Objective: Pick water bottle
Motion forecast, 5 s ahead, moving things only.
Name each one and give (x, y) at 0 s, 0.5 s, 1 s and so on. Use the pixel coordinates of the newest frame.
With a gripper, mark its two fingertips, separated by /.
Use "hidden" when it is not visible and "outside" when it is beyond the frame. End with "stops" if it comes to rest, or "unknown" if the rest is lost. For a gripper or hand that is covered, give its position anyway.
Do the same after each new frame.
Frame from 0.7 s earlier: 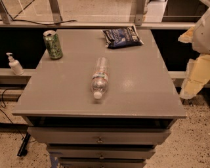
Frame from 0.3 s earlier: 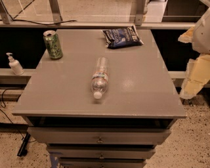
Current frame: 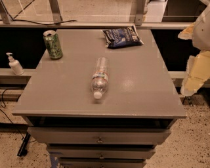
clear plastic water bottle: (100, 77) (100, 77) (100, 77) (100, 77) (100, 77) (100, 77) (100, 77) (100, 77) (100, 77) (100, 78) (92, 80)
robot gripper: (178, 36)/(185, 94) (152, 27)/(167, 80) (123, 22)/(149, 71) (122, 20)/(149, 71) (110, 21)/(144, 71) (96, 28)/(136, 72) (85, 42)/(131, 71) (79, 55)/(127, 72) (83, 68)/(122, 77) (88, 77)/(113, 82) (80, 79)/(102, 84)

